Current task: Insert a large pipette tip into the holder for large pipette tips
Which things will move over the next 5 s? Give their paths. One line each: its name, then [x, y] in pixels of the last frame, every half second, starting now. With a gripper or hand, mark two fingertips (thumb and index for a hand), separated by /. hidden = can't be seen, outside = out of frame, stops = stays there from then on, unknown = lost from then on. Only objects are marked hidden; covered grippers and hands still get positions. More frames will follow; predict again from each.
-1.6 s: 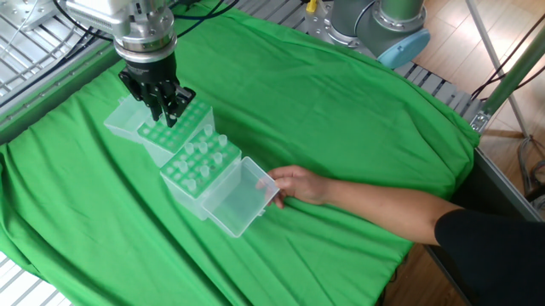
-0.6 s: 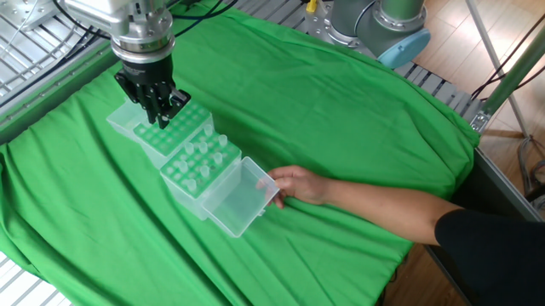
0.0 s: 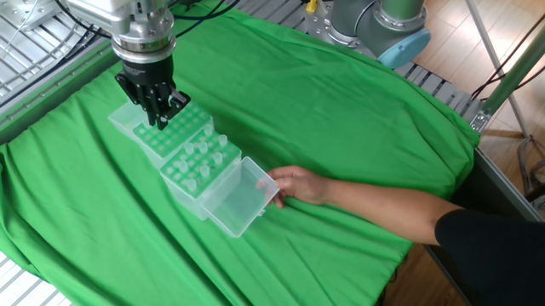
translucent large pipette tip: [165, 141] [167, 135] [168, 129] [169, 120] [168, 103] [166, 89] [163, 97] [161, 115] [159, 130] [159, 139] [161, 144]
translucent large pipette tip: [153, 139] [156, 137] [159, 135] [162, 132] [166, 129] stops
clear lidded box with nearly empty green rack: [162, 130] [165, 128] [167, 126] [170, 123] [174, 120] stops
gripper: [164, 128]/[156, 124] [166, 123]/[159, 119] [167, 114]/[159, 110] [165, 103]/[158, 100] [164, 83]/[157, 80] [160, 66]/[153, 63] [155, 69]/[147, 66] [157, 91]/[149, 88] [155, 107]/[148, 104] [151, 116]/[145, 114] [154, 122]/[147, 119]

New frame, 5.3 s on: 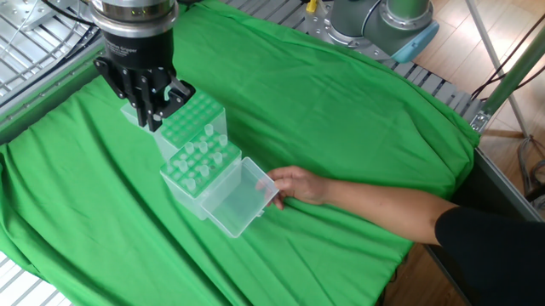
translucent large pipette tip: [163, 146] [166, 143] [169, 140] [171, 140] [174, 144] [178, 156] [181, 169] stops
gripper: [156, 124]/[149, 121] [159, 123]/[153, 120] [162, 119]/[156, 116] [166, 118]/[160, 116] [167, 120]/[162, 118] [176, 126]/[157, 118] [178, 125]/[159, 119] [165, 118]/[146, 114] [164, 114]/[145, 111] [169, 110]/[152, 106] [173, 110]/[156, 107]

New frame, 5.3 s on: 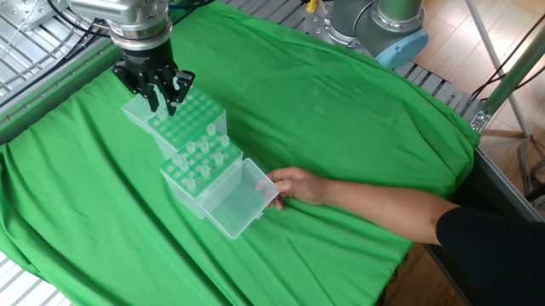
translucent large pipette tip: [182, 172] [182, 172] [182, 172] [182, 172] [182, 172] [182, 172] [182, 172] [182, 172] [182, 172] [186, 167] [190, 162]
translucent large pipette tip: [167, 128] [167, 128] [167, 128] [167, 127] [166, 124] [166, 122] [161, 111] [158, 101] [159, 94] [169, 106] [178, 118]
clear lidded box with green rack of several tips: [219, 183] [219, 183] [219, 183] [219, 183] [219, 183] [219, 183] [219, 183] [219, 183] [219, 183] [215, 187] [212, 191]
human hand: [272, 188]/[257, 188] [272, 188]/[257, 188] [272, 188]/[257, 188] [272, 188]/[257, 188] [272, 188]/[257, 188] [272, 188]/[257, 188] [272, 188]/[257, 188] [272, 188]/[257, 188] [272, 188]/[257, 188] [261, 207]/[249, 204] [249, 226]/[240, 221]
gripper: [175, 113]/[157, 109] [174, 116]/[156, 113] [172, 119]/[155, 116] [169, 120]/[157, 117] [167, 119]/[157, 117] [166, 109]/[157, 107] [160, 97]/[152, 95] [154, 82]/[146, 80] [154, 72]/[145, 69] [165, 77]/[156, 74] [175, 94]/[165, 91]

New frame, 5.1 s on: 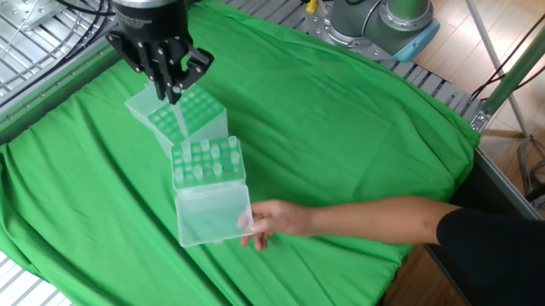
translucent large pipette tip: [191, 161] [191, 162] [191, 163] [188, 165] [181, 170] [180, 173] stops
translucent large pipette tip: [180, 120] [173, 132] [166, 142] [161, 148] [163, 155] [166, 159] [170, 162] [174, 162] [175, 162] [175, 166] [175, 173]
human hand: [247, 229]/[238, 224] [242, 235]/[234, 229] [240, 239]/[231, 232] [245, 234]/[234, 228] [258, 218]/[243, 213] [268, 201]/[247, 201] [269, 196]/[244, 196] stops
gripper: [176, 96]/[167, 92] [175, 107]/[165, 104] [160, 119]/[151, 116] [155, 127]/[146, 124] [158, 133]/[149, 130] [163, 138]/[154, 135] [167, 142]/[158, 138] [171, 142]/[163, 139] [174, 141]/[166, 138] [173, 145]/[165, 142] [185, 157]/[163, 149]

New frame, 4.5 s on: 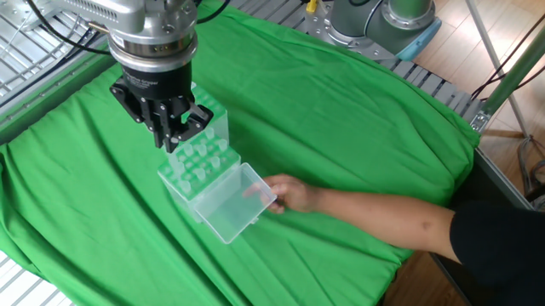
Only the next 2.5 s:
translucent large pipette tip: [179, 174] [179, 174] [187, 179] [227, 203] [267, 226] [291, 241]
translucent large pipette tip: [175, 166] [175, 173] [182, 183] [221, 212] [259, 241] [282, 258]
clear lidded box with green rack of several tips: [215, 187] [215, 187] [223, 192] [263, 218] [302, 243] [325, 258]
human hand: [269, 194]/[243, 195] [268, 193]/[245, 193] [275, 196]/[254, 196] [314, 217]/[291, 217] [354, 237]/[329, 237] [378, 249]/[351, 249]
gripper: [173, 145]/[165, 142] [184, 156]/[162, 148] [168, 152]/[159, 148] [140, 126]/[137, 125] [130, 111]/[127, 109] [129, 117]/[128, 117]

